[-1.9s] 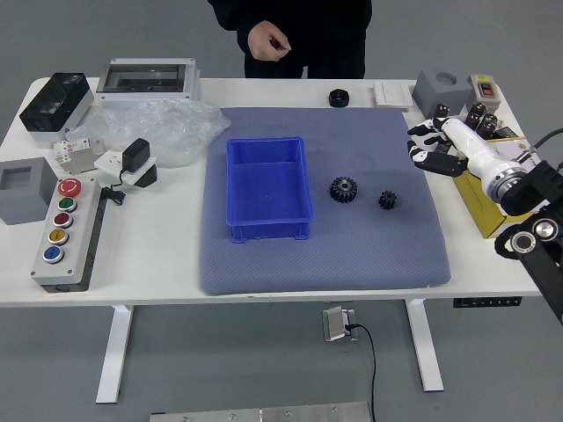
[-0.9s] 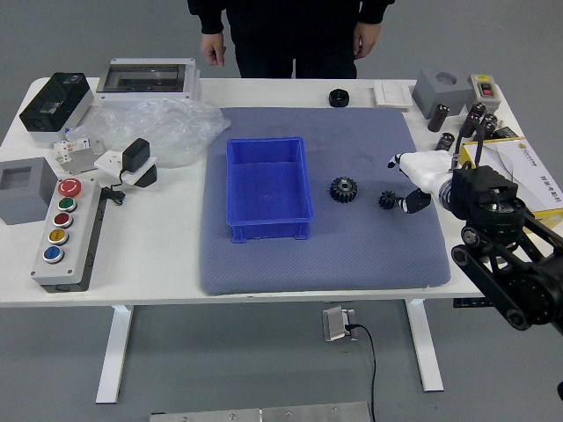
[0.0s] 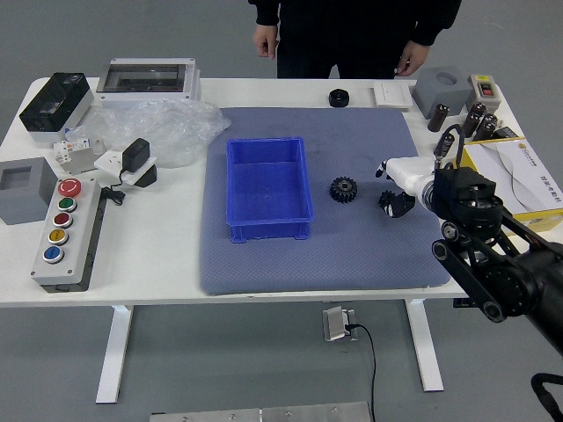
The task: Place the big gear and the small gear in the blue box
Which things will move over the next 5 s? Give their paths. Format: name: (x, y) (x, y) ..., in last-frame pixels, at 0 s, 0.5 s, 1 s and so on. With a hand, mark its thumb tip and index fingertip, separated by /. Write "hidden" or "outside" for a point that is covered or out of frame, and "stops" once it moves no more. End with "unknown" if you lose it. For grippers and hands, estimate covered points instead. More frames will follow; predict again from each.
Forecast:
small black gear: (388, 200) (388, 200) (388, 200) (388, 200) (388, 199) (388, 198) (388, 196) (392, 186) (387, 152) (334, 140) (286, 154)
white robot hand: (388, 207)/(376, 176) (385, 211)/(377, 184) (388, 212)/(383, 188) (388, 212)/(384, 192) (386, 209)/(382, 190) (385, 207)/(383, 190) (384, 205)/(384, 189) (388, 194)/(388, 179) (384, 162)/(383, 144) (333, 151)/(329, 131) (285, 165)/(279, 144)
human hand on the left: (274, 52)/(272, 60) (304, 39)/(300, 47) (308, 32)/(304, 40) (314, 31)/(310, 40) (310, 31)/(306, 39) (282, 27)/(278, 35) (245, 21)/(243, 29) (239, 25)/(236, 33) (235, 21)/(231, 29) (241, 25)/(239, 33) (246, 33)/(245, 40)
human hand on the right: (398, 70)/(398, 76) (427, 70)/(428, 77) (425, 71)/(427, 78) (429, 71)/(430, 78) (418, 75)/(420, 80) (388, 67)/(390, 73) (360, 55)/(362, 62) (358, 42)/(359, 48) (355, 43)/(355, 50) (361, 39)/(362, 46) (368, 35)/(368, 41)

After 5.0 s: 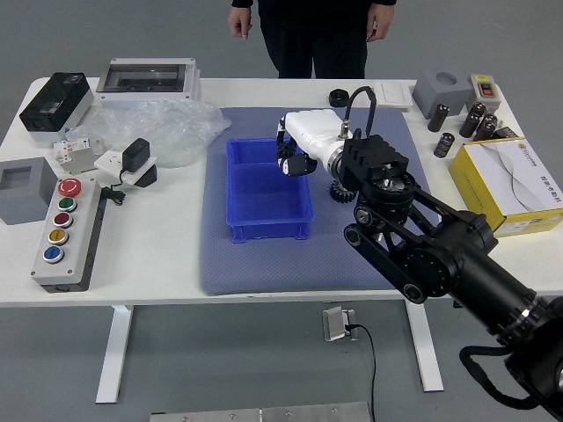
small black gear: (286, 154) (289, 198) stops
big black gear: (344, 190) (344, 190) (344, 190) (344, 190) (344, 190) (344, 190) (344, 190) (344, 190) (344, 190) (344, 188) (358, 172)
white robot hand: (285, 165)/(279, 144) (286, 184)/(281, 150) (277, 178)/(277, 130) (317, 180)/(320, 143) (339, 190)/(339, 160) (338, 196)/(337, 168) (341, 199)/(338, 172) (341, 202)/(338, 177) (340, 205)/(338, 180) (339, 202)/(339, 178) (352, 185)/(354, 160)
human hand on the left: (246, 33)/(245, 40) (240, 28)/(238, 36) (240, 28)/(238, 37) (248, 28)/(246, 36) (255, 31)/(252, 39) (241, 26)/(238, 35) (237, 25)/(235, 33) (235, 24)/(233, 32) (237, 23)/(234, 31) (239, 21)/(237, 30) (243, 23)/(241, 31)
human hand on the right: (368, 35)/(368, 41) (362, 40)/(363, 46) (363, 40)/(364, 47) (371, 50)/(371, 57) (375, 59)/(376, 66) outside outside outside outside outside outside

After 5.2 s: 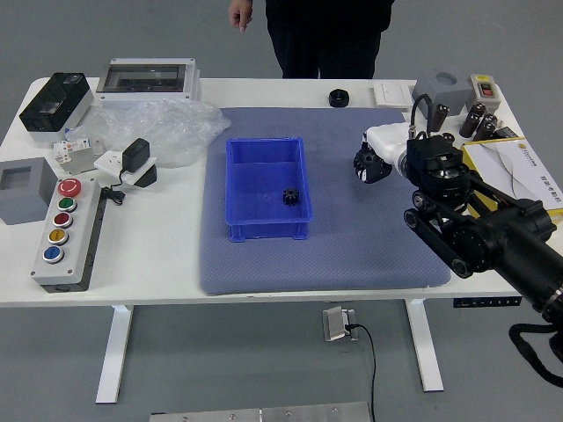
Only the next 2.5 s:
small black gear: (291, 197) (291, 197) (291, 197) (290, 197) (282, 198) (273, 203)
big black gear: (367, 162) (344, 125) (273, 124) (259, 165) (255, 203) (252, 206)
white robot hand: (361, 175)/(362, 149) (341, 141)/(340, 109) (272, 144)/(267, 108) (259, 173)/(254, 136) (273, 165)/(271, 117) (296, 147)/(296, 96)
human hand on the left: (245, 24)/(243, 32) (276, 29)/(273, 37) (286, 32)/(282, 40) (263, 47)/(261, 54) (256, 57)/(252, 66) (252, 62)/(245, 76)

